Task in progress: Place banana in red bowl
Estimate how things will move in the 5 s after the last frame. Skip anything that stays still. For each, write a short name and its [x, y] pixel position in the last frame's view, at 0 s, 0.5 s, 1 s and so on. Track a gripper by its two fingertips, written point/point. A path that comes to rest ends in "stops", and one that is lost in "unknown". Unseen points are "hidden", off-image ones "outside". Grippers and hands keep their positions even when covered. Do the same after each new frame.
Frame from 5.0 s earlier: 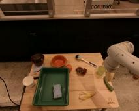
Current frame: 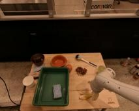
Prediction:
yellow banana peel: [87, 96] [86, 94] [85, 92] [85, 90] [84, 88] [84, 86] [83, 84] [82, 82] [82, 80] [81, 78] [81, 76]
robot's right gripper: [93, 98]/[89, 82] [93, 99]/[88, 83] [92, 100]/[88, 84] [91, 100]/[87, 84] [90, 98]/[87, 86] [89, 94]/[88, 90] [89, 90]/[88, 89] [87, 86]/[87, 84] [86, 82]/[86, 81] [85, 79]/[84, 77] [82, 74]/[82, 73]

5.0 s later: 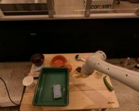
yellow banana peel: [81, 76] [79, 73] [76, 71] [74, 69] [72, 67] [70, 65] [68, 62] [66, 60] [64, 58] [62, 56] [60, 54]
robot's right gripper: [82, 74]/[82, 73] [80, 71]/[80, 70] [77, 67]/[77, 66] [75, 64]/[75, 63] [72, 61]/[72, 60] [69, 59]/[68, 58] [65, 57]/[65, 56] [63, 55]/[63, 54] [62, 53]/[61, 52] stops

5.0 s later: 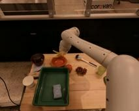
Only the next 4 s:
robot's right gripper: [61, 53]/[61, 52] [61, 53]/[60, 52] [60, 53]/[60, 52] [60, 54]/[59, 53] [59, 54]/[59, 53] stops

